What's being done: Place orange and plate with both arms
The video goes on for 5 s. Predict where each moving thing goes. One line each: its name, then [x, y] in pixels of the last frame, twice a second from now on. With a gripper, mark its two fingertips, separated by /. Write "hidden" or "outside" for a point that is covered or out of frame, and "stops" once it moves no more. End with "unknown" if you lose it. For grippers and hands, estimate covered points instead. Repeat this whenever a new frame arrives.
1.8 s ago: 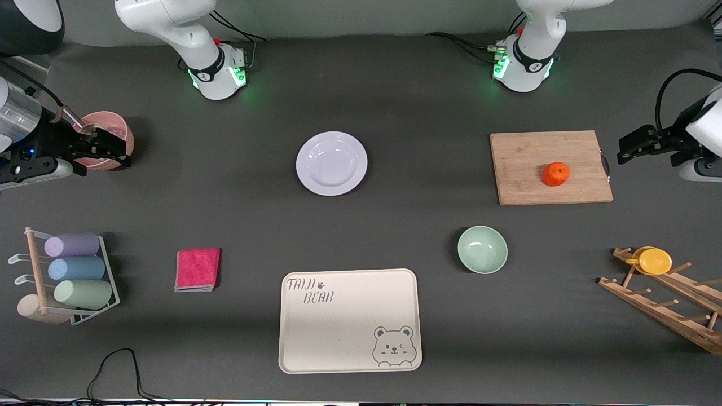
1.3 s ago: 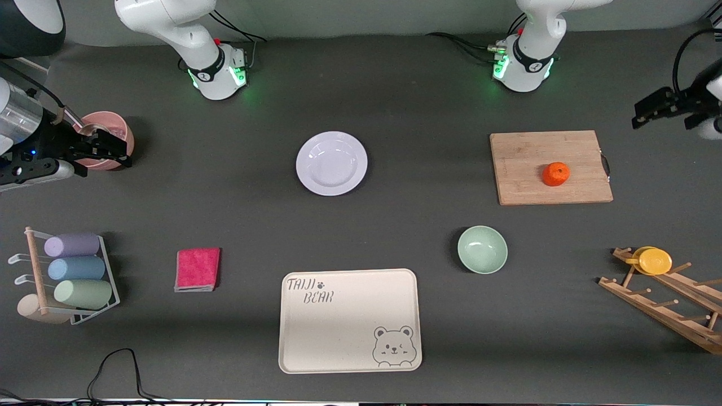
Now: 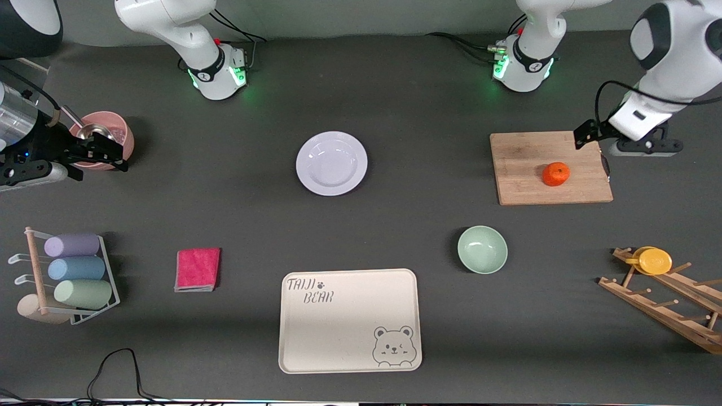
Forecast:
orange: [556, 174] [556, 174] [555, 175] [554, 175] [557, 177] [572, 165] [538, 150] [430, 141] [355, 141] [331, 147] [332, 158]
robot's left gripper: [579, 145]/[616, 145] [557, 164]/[590, 165] [547, 172]/[577, 173] [542, 173]/[571, 174] [547, 176]/[568, 177] [581, 163]/[607, 163] [527, 148]/[556, 144] [410, 140]/[435, 135] [334, 139]/[356, 134] [321, 150]/[342, 145] [321, 160]/[340, 155]
robot's right gripper: [85, 177]/[126, 168] [87, 178]/[128, 170] [94, 183]/[134, 175] [100, 191]/[139, 184] [104, 201]/[144, 194] [106, 202]/[145, 196] [134, 194]/[166, 190] [181, 184]/[202, 184] [207, 178]/[217, 175] [220, 176]/[224, 171] [235, 179]/[236, 173]

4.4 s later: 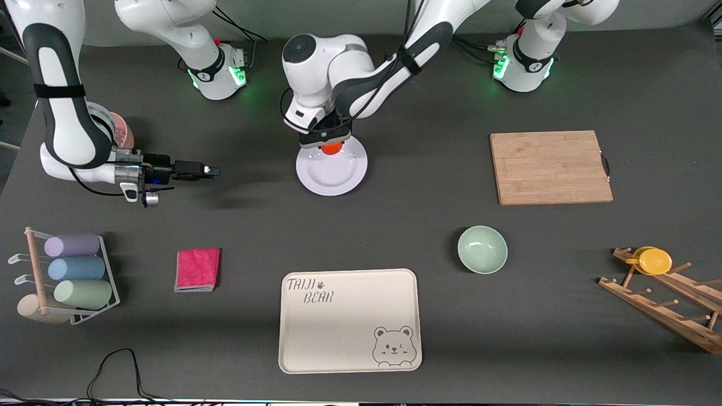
orange: [331, 144] [332, 155] [333, 165] stops
robot's left gripper: [320, 145]/[341, 140] [322, 157]/[342, 152] [322, 166]/[341, 162] [316, 165]/[343, 160] [325, 147]/[358, 138] [409, 152]/[450, 140] [526, 173]/[572, 163] [606, 160]/[655, 155] [623, 166]/[673, 164] stops
robot's right gripper: [216, 176]/[221, 172] [232, 180]/[233, 174] [246, 175]/[243, 167] [251, 172]/[247, 165] [256, 173]/[252, 166] [268, 173]/[264, 165] [279, 175]/[276, 167] [292, 177]/[289, 170] [307, 178]/[305, 169] stops

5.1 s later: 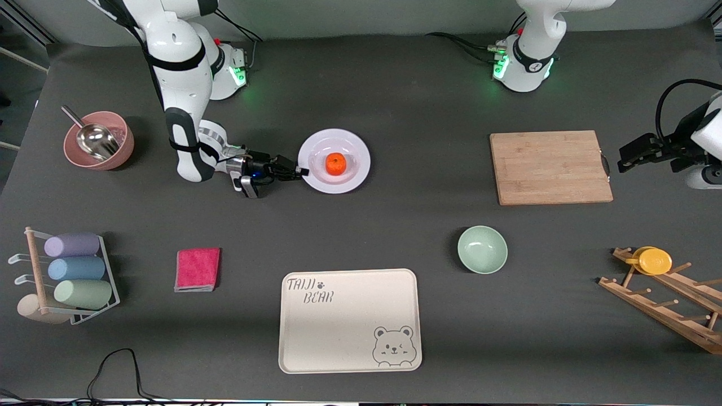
orange: [335, 164] [338, 156] [338, 158] [340, 164] [353, 192] [359, 213] [353, 239] [351, 273] [349, 302] [346, 326] [344, 327]
pale lavender plate: [334, 161] [334, 158] [334, 160] [336, 166] [349, 193] [354, 213] [350, 237] [350, 265] [348, 292] [346, 316] [344, 318]
robot's right gripper: [310, 174]/[310, 172] [309, 172]/[309, 172] [309, 173]/[308, 172] [310, 181]/[310, 180] [322, 210]/[322, 210] [326, 229]/[326, 229] [319, 254]/[319, 254] [318, 280]/[318, 280] [305, 314]/[305, 314] [313, 329]/[313, 329] [313, 329]/[313, 329]

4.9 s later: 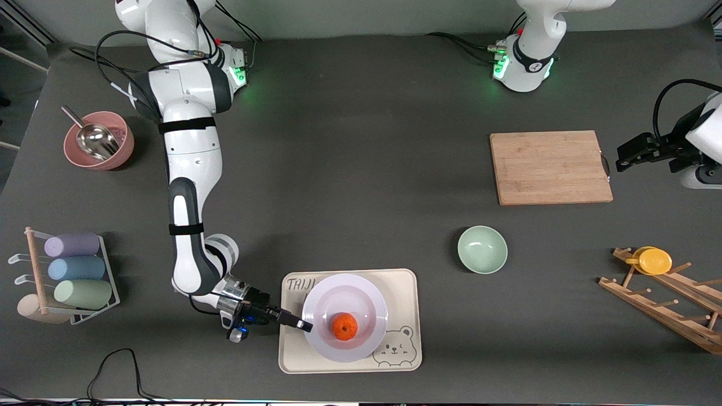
robot's right gripper: [313, 329]/[313, 329] [317, 329]/[317, 329] [315, 330]/[316, 330] [309, 330]/[309, 331] [304, 331]/[306, 332] [284, 331]/[293, 332] [246, 310]/[264, 308] [210, 285]/[234, 281] [176, 254]/[207, 250] [136, 231]/[168, 228] [90, 211]/[124, 213]

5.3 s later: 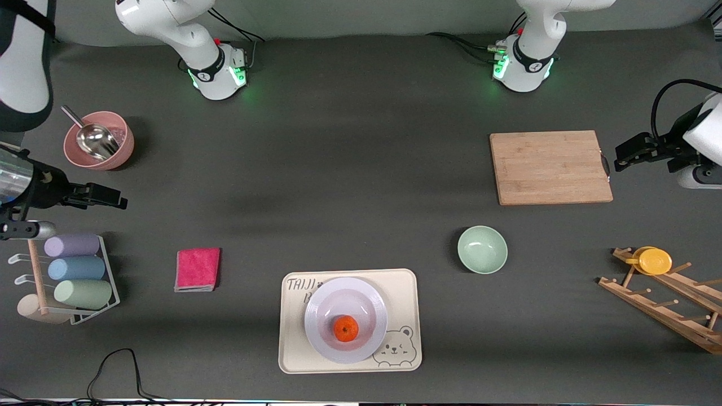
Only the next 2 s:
robot's right gripper: [89, 205]/[125, 205] [88, 193]/[125, 192] [90, 183]/[126, 181] [87, 170]/[124, 166] [99, 171]/[136, 166]

